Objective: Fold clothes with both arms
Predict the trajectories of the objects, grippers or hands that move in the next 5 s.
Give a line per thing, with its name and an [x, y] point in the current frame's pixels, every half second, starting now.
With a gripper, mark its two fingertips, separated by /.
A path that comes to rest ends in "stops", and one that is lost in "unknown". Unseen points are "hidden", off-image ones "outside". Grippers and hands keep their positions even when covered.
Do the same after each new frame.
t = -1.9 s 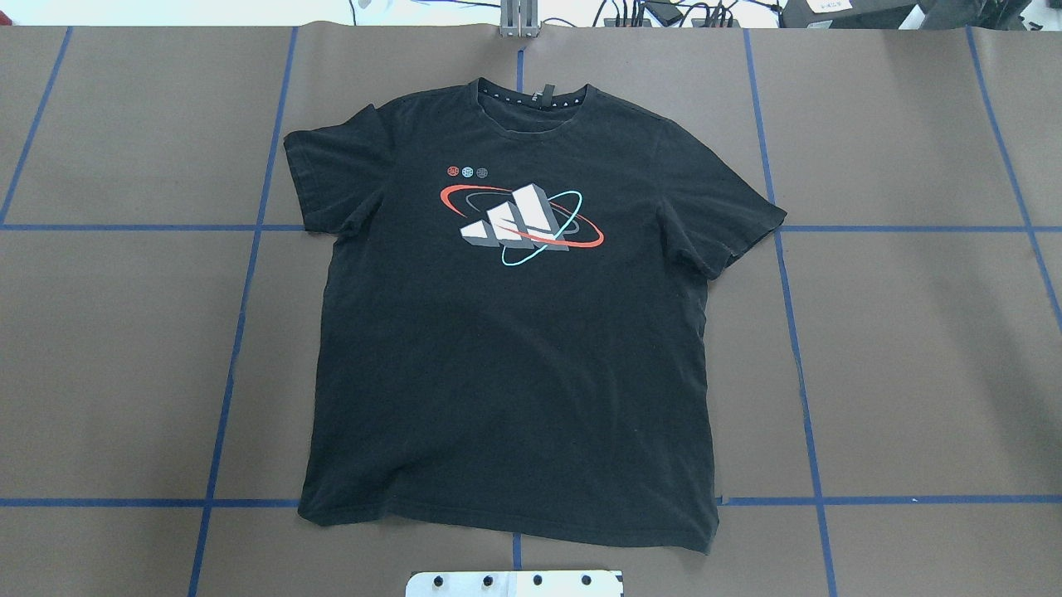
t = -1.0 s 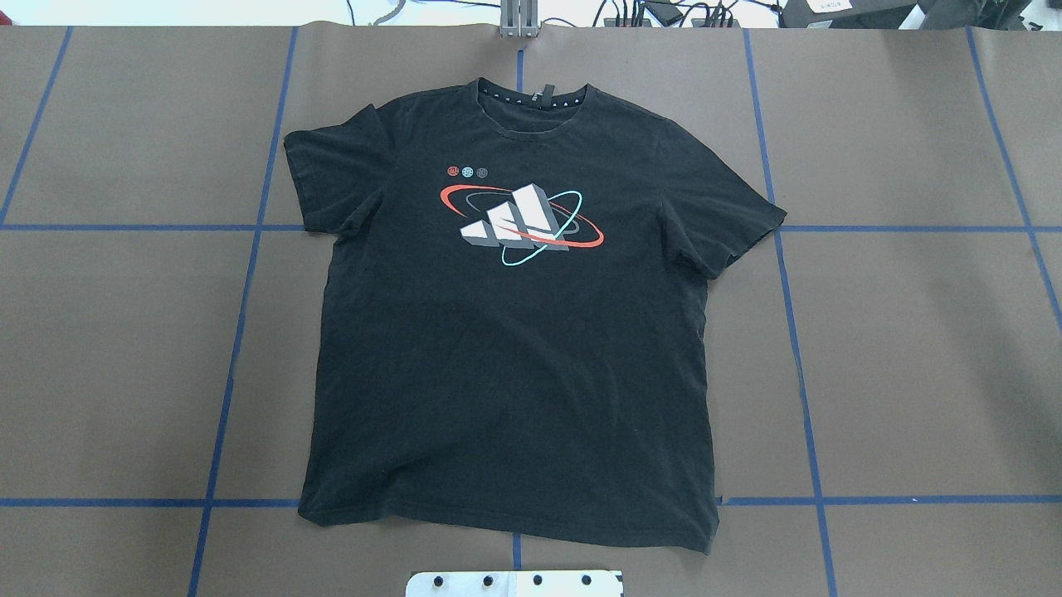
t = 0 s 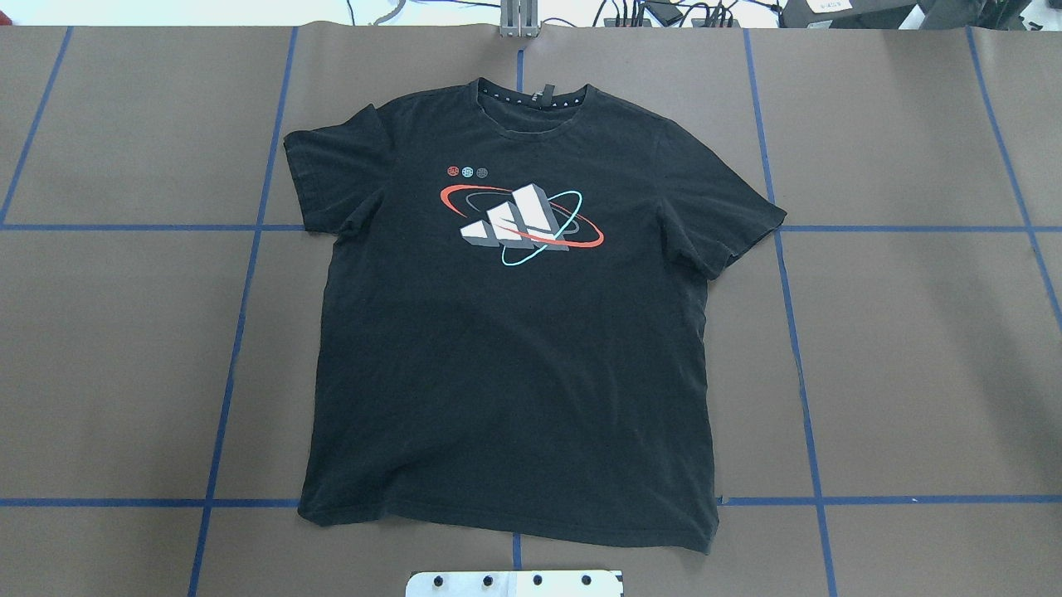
robot's right gripper: outside outside [1037, 225]/outside [922, 227]/[981, 236] [828, 212]/[885, 226] [784, 191]/[836, 205] [768, 200]/[818, 215] [766, 207]/[805, 219] [777, 214]/[777, 214] [753, 197]/[753, 197] [658, 158]/[659, 159]

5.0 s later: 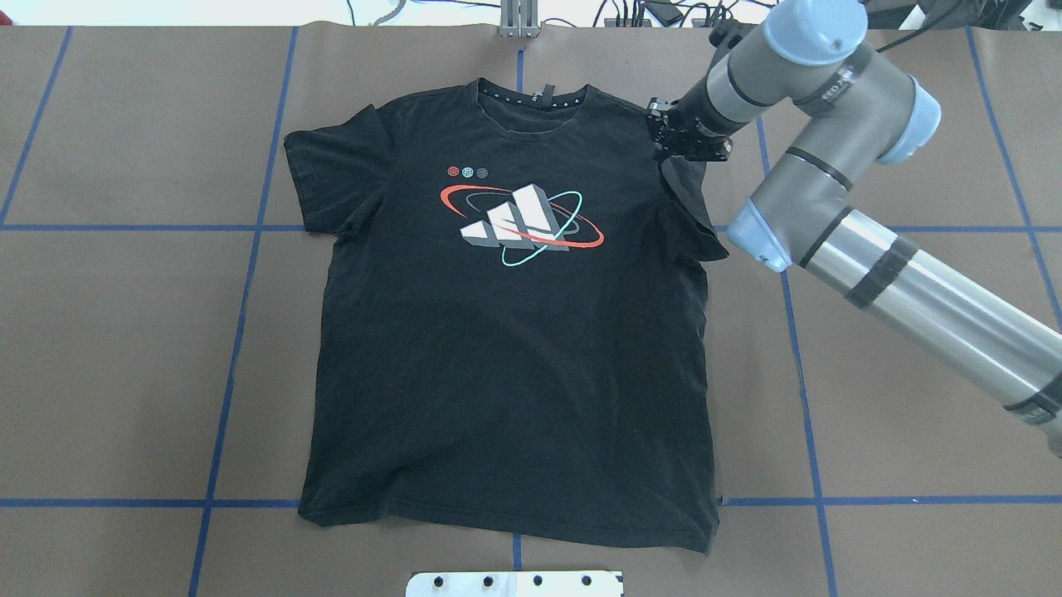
robot's left gripper: outside outside [33, 152]/[89, 159] [183, 151]/[234, 157] [230, 140]/[278, 149] [258, 138]/[295, 147] [268, 140]/[297, 148] [277, 141]/[297, 145] [290, 140]/[290, 140] [305, 135]/[305, 135] [377, 137]/[377, 137]
robot's right gripper: [658, 158]/[659, 159] [606, 153]/[606, 154] [583, 143]/[607, 156] [594, 144]/[646, 174] [641, 170]/[694, 200] [658, 178]/[710, 209] stops

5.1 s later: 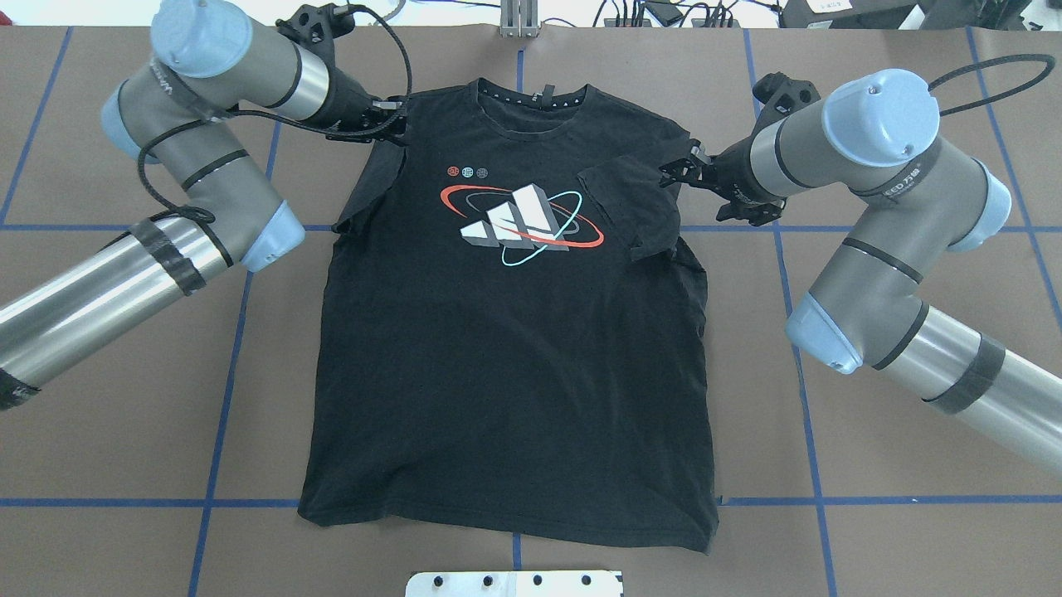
robot's left gripper: [403, 140]/[404, 140] [434, 138]/[435, 138] [405, 145]/[452, 134] [368, 180]/[419, 165] [364, 183]/[416, 168] [362, 185]/[413, 169] [360, 185]/[412, 170] [360, 186]/[411, 170] [354, 198]/[405, 180] [330, 317]/[382, 292] [300, 441]/[358, 418]
robot's right gripper: [665, 183]/[717, 214] [664, 186]/[716, 216] [663, 208]/[713, 245] [701, 347]/[753, 387] [694, 475]/[753, 507] [671, 518]/[729, 552] [667, 524]/[722, 556] [677, 523]/[718, 547] [702, 530]/[703, 531] [724, 531]/[725, 531] [725, 530]/[726, 530]

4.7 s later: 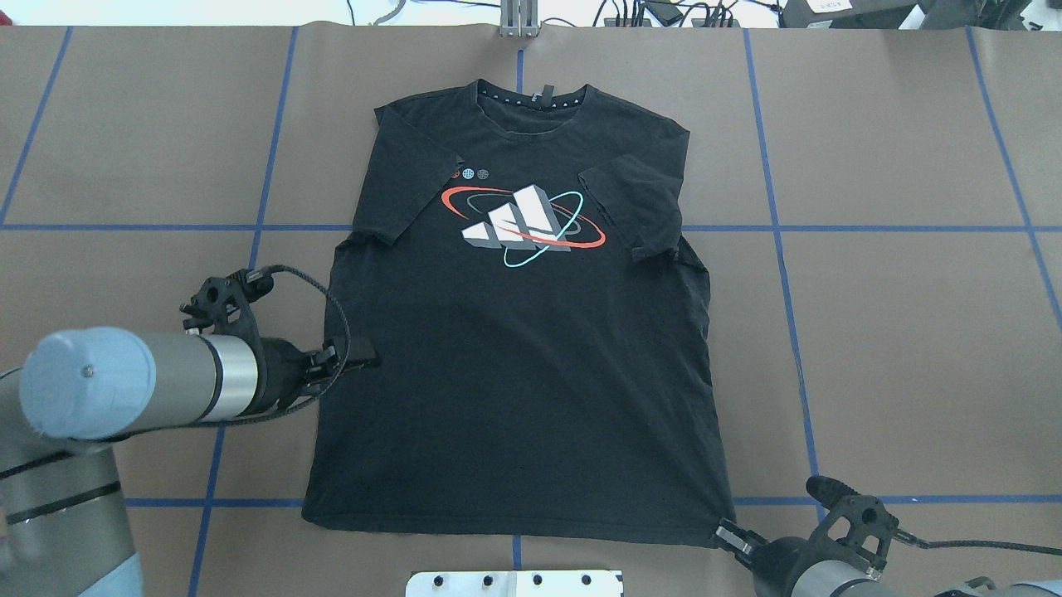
black printed T-shirt: [519, 327] [519, 327] [519, 327] [519, 327] [519, 327] [523, 337] [525, 307] [525, 258] [522, 227] [520, 213] [519, 208]
robot's left gripper: [322, 378]/[377, 354] [288, 476]/[346, 455] [286, 512]/[342, 493] [293, 512]/[338, 498] [318, 505]/[321, 504] [324, 520]/[327, 519] [318, 461]/[320, 460] [326, 286]/[328, 284] [336, 181]/[337, 180] [351, 127]/[352, 126] [348, 109]/[355, 103]
robot's right gripper: [725, 530]/[726, 531] [723, 530]/[725, 531] [723, 531]/[724, 532] [723, 531]/[724, 532] [722, 531]/[723, 532] [735, 523]/[736, 523] [778, 472]/[779, 473] [748, 320]/[750, 321] [715, 196]/[716, 197] [700, 131]/[701, 131] [679, 110]/[687, 116]

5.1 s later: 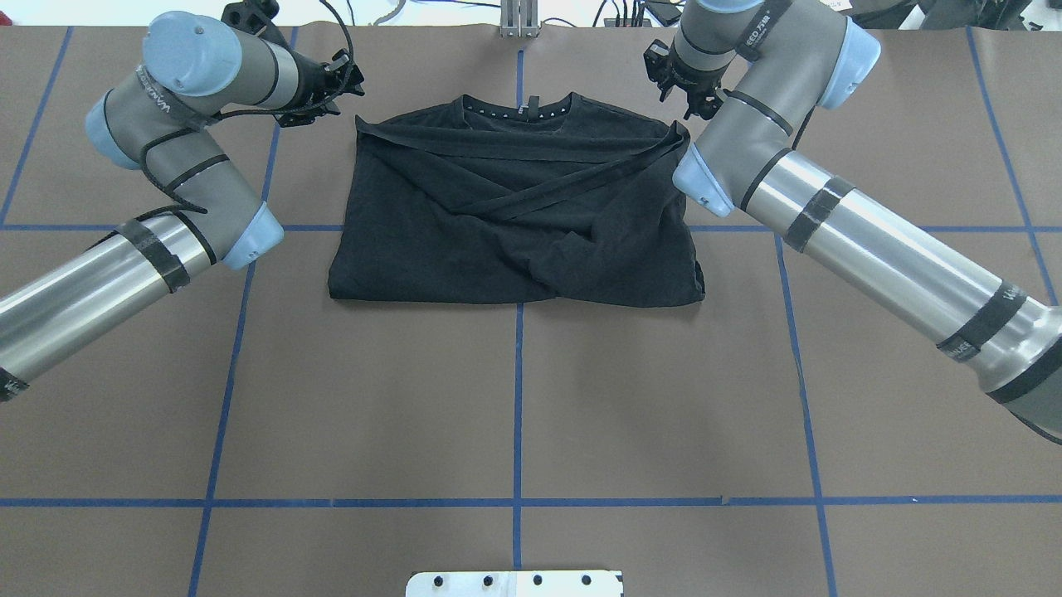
black printed T-shirt: [519, 207] [519, 207] [519, 207] [519, 207] [519, 207] [519, 206] [523, 213] [547, 257] [576, 330] stops
robot's left gripper: [340, 106]/[357, 93] [319, 97]/[360, 66] [316, 94]/[357, 63] [316, 92]/[357, 61] [313, 94]/[354, 62] [306, 99]/[347, 68] [305, 99]/[346, 68] [304, 106]/[344, 75] [292, 131]/[333, 99] [292, 172]/[334, 143] [329, 263]/[369, 243]
robot's right gripper: [666, 100]/[687, 115] [662, 113]/[708, 150] [674, 219]/[718, 259] [677, 270]/[722, 310] [675, 284]/[716, 320] [688, 297]/[693, 301] [696, 289]/[696, 290] [711, 372]/[711, 372] [676, 553]/[679, 556] [653, 532]/[696, 571] [679, 393]/[739, 447]

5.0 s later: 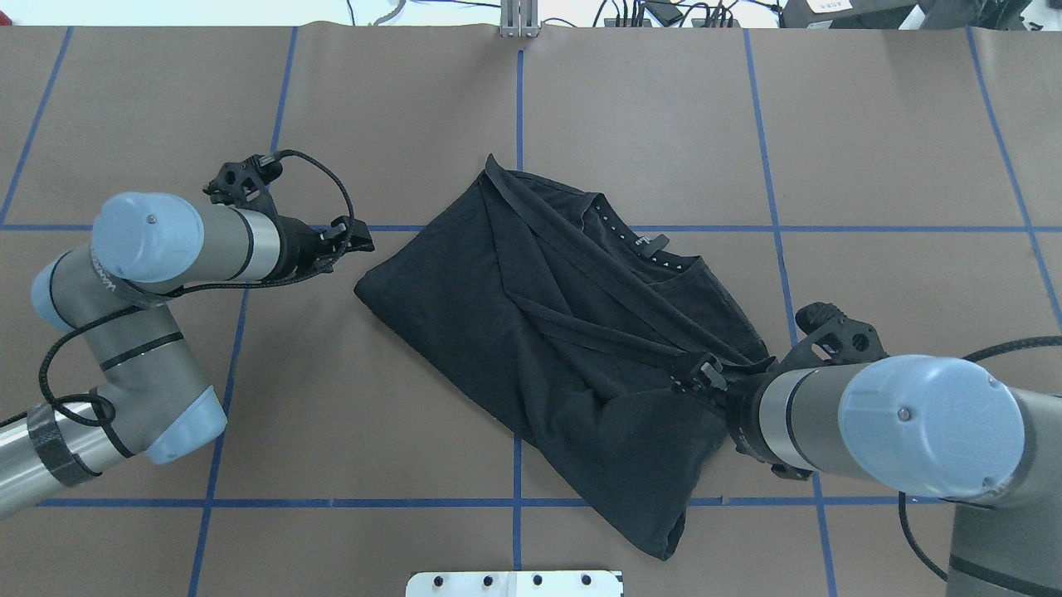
black printed T-shirt: [577, 335] [577, 335] [576, 335] [557, 327] [532, 296] [521, 264] [518, 255] stops
robot's left gripper: [329, 263]/[369, 243] [347, 294]/[377, 281] [361, 296]/[369, 293] [351, 251]/[352, 251] [385, 127]/[386, 127] [431, 71]/[432, 71] [400, 90]/[443, 77] [337, 134]/[383, 118] [328, 138]/[376, 122] stops
robot's right gripper: [679, 393]/[739, 447] [690, 366]/[749, 417] [691, 366]/[750, 416] [691, 363]/[750, 414] [692, 361]/[751, 411] [693, 361]/[751, 411] [645, 345]/[700, 392] [609, 345]/[657, 393] [604, 373]/[641, 424] [603, 369]/[636, 417] [603, 369]/[631, 409]

